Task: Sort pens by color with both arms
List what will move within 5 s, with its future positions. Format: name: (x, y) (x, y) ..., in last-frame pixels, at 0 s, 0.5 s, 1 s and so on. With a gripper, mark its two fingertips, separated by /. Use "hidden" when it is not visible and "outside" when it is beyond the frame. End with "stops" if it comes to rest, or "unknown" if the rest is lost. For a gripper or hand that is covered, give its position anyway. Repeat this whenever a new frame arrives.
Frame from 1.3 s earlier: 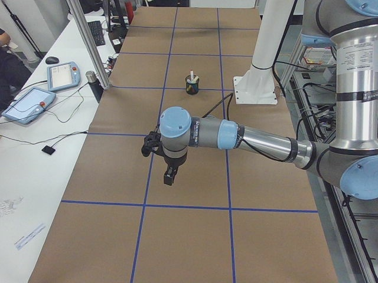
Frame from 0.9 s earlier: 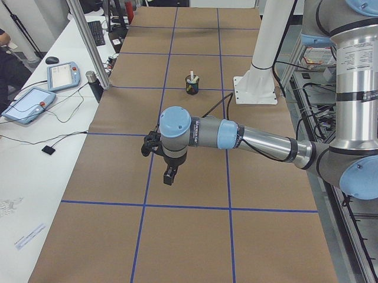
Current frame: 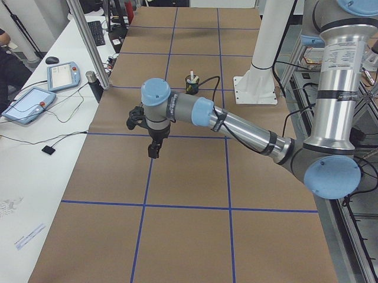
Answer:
robot's left gripper: (155, 153)/(164, 136) (155, 116)/(162, 101) (166, 112)/(173, 98) (166, 120)/(174, 106) (166, 128)/(174, 113) (169, 135)/(177, 120) (167, 136)/(175, 121) (166, 137)/(174, 121) (165, 138)/(173, 122) stops
robot's right gripper: (174, 8)/(172, 3) (175, 10)/(173, 5) (168, 18)/(166, 13) (168, 35)/(169, 31) (168, 42)/(171, 39) (169, 49)/(175, 45) (172, 53)/(181, 48) (174, 56)/(183, 50) (172, 67)/(182, 59) (181, 73)/(187, 63) (183, 78)/(189, 67)

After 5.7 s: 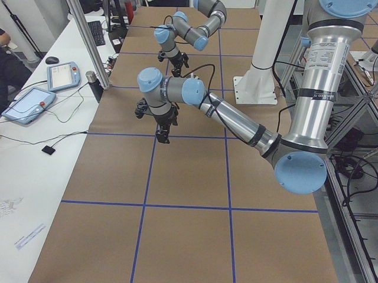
robot's right gripper: (182, 79)/(188, 69) (183, 80)/(189, 70) (181, 83)/(187, 74) (184, 86)/(190, 77) (186, 86)/(191, 78) (186, 85)/(190, 78) stops

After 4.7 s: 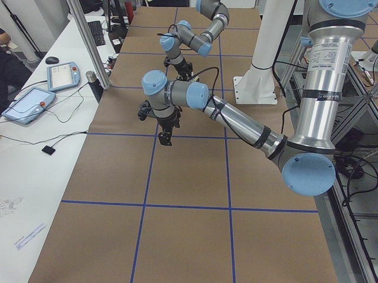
blue pen: hidden hidden hidden hidden hidden hidden (191, 73) (182, 68) (173, 63) (165, 60) (159, 60)
robot's right gripper: (189, 84)/(191, 80) (189, 84)/(192, 80) (190, 83)/(192, 80) (190, 82)/(192, 80) (191, 82)/(192, 80) (192, 76)/(194, 74) (187, 70)/(188, 68) (178, 62)/(179, 60) (170, 58)/(172, 56) (163, 54)/(164, 53) (156, 55)/(157, 54)

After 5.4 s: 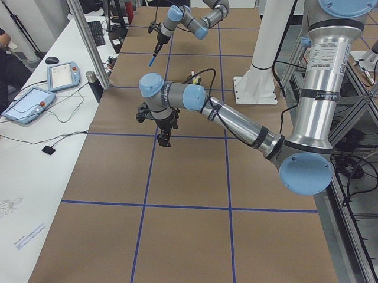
blue pen: (153, 60) (156, 63) (158, 67) (163, 77) hidden hidden hidden hidden (164, 85) stops
robot's left gripper: (167, 148)/(174, 131) (165, 151)/(172, 134) (163, 152)/(170, 135) (162, 152)/(169, 135) (157, 141)/(163, 125) (155, 120)/(158, 104) (161, 98)/(163, 84) (170, 85)/(170, 72) (178, 79)/(179, 67) (179, 72)/(181, 61) (182, 69)/(185, 60)
robot's right gripper: (154, 59)/(155, 57) (158, 64)/(159, 63) (160, 65)/(160, 64) (160, 67)/(161, 63) (163, 67)/(164, 62) (161, 57)/(163, 53) (158, 44)/(160, 41) (157, 37)/(160, 34) (156, 33)/(159, 29) stops

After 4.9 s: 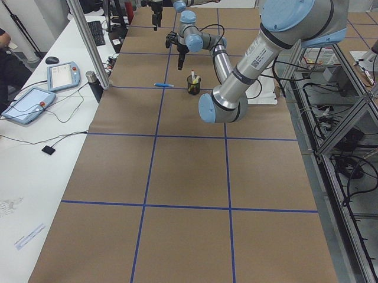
robot's left gripper: (180, 69)/(183, 60) (187, 68)/(191, 60) (187, 68)/(191, 62) (186, 71)/(190, 65) (186, 73)/(190, 68) (188, 74)/(191, 70) (190, 75)/(193, 72) (191, 76)/(193, 73) (191, 76)/(192, 75) (191, 75)/(192, 74) (190, 69)/(191, 69)

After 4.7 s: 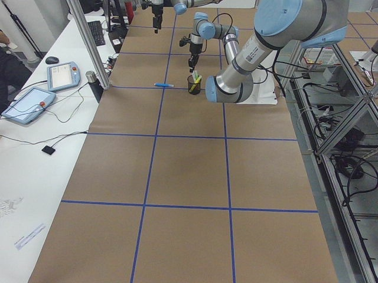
white marker with red cap: (195, 80) (187, 72) (179, 63) (174, 66) (169, 72) (165, 79) (167, 82) (168, 84) (166, 87) stops
robot's left gripper: (191, 73)/(192, 72) (188, 65)/(189, 64) (179, 55)/(180, 54) (160, 62)/(161, 61) (152, 73)/(153, 72) (157, 76)/(157, 75) (162, 78)/(162, 76) (164, 79)/(164, 77) (163, 79)/(164, 76) (159, 80)/(160, 76) (156, 88)/(159, 84)
robot's right gripper: (157, 34)/(160, 30) (157, 34)/(160, 30) (157, 34)/(160, 30) (157, 34)/(160, 30) (157, 34)/(160, 30) (158, 35)/(161, 31) (157, 35)/(160, 31) (157, 35)/(160, 31) (157, 35)/(160, 31) (157, 42)/(161, 38) (161, 48)/(167, 45)

